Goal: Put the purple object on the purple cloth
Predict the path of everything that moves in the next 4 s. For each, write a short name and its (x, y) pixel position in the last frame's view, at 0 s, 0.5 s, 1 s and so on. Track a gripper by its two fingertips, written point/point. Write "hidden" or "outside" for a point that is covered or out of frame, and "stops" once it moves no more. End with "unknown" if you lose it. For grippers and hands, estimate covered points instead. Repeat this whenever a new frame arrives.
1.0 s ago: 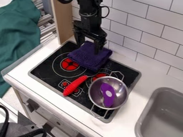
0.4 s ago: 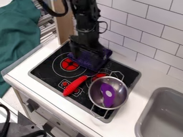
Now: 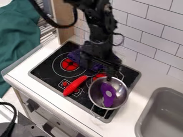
purple toy eggplant: (108, 95) (108, 95) (111, 92) (108, 91) (107, 79) (114, 57) (98, 47) (95, 51) (93, 54)
steel pot with wire handles: (108, 93) (108, 93) (110, 89) (107, 91) (108, 92) stops
black robot gripper: (84, 69)/(110, 80) (96, 84)/(118, 94) (101, 90)/(120, 96) (98, 92)/(116, 99) (97, 80)/(115, 87) (105, 58)/(121, 65) (91, 48)/(106, 52) (88, 52)/(104, 56) (87, 54)/(102, 58)

